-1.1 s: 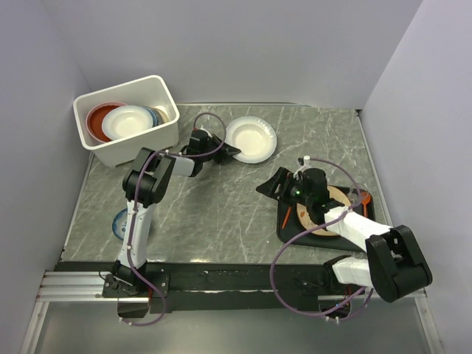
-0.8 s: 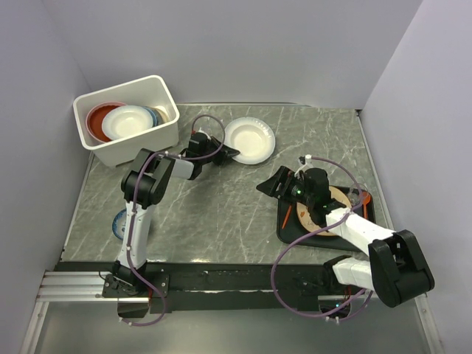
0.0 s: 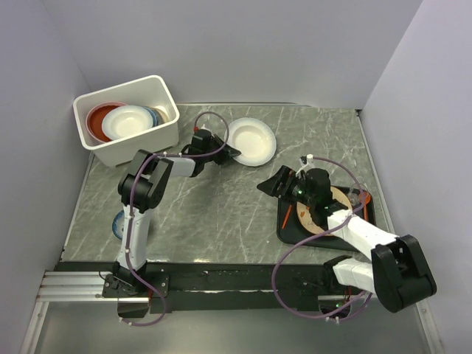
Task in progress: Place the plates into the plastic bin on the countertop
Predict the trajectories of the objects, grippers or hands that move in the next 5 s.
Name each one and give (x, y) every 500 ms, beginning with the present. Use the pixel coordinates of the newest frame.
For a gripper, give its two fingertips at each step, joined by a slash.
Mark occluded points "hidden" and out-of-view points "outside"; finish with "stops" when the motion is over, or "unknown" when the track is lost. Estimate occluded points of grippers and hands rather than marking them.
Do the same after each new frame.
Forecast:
white plate: (251, 142) (251, 144) (246, 136) (228, 126) (204, 113) (182, 110) (164, 106) (151, 103) (137, 101) (129, 105) (127, 110)
robot's left gripper: (239, 154)/(240, 154) (239, 157)/(239, 156) (233, 145)/(234, 145) (213, 139)/(213, 139) (190, 127)/(190, 126) (167, 122)/(168, 122) (157, 124)/(157, 123) (144, 120)/(144, 119) (131, 118)/(131, 117) (124, 122)/(125, 121) (124, 128)/(125, 127)
robot's right gripper: (258, 186)/(272, 192) (260, 185)/(274, 191) (253, 186)/(267, 192) (251, 187)/(265, 193) (247, 192)/(261, 198) (242, 188)/(256, 194) stops

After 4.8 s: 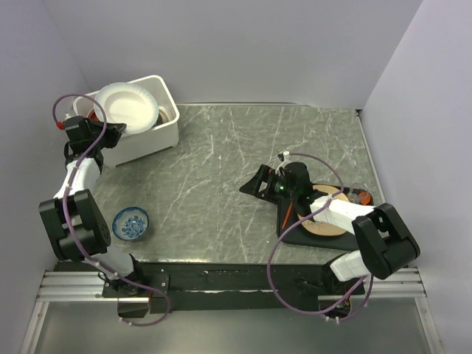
white plate: (126, 108) (127, 110) (125, 108) (122, 106) (127, 111) (126, 116) stops
robot's left gripper: (124, 125)/(124, 125) (123, 127)/(123, 126) (120, 125)/(120, 124) (120, 124)/(120, 122) (118, 126)/(119, 117) (109, 134)/(112, 113) (104, 133)/(108, 110) (129, 123)/(142, 106) (162, 132)/(182, 122) (180, 157)/(203, 151) (177, 168)/(201, 162)
robot's right gripper: (240, 189)/(255, 195) (240, 189)/(255, 195) (239, 190)/(254, 196) (239, 190)/(254, 197) (239, 190)/(254, 197) (239, 190)/(254, 196) (239, 189)/(254, 194) (242, 186)/(258, 191) (251, 185)/(269, 189) (254, 187)/(274, 192) (257, 185)/(277, 190)

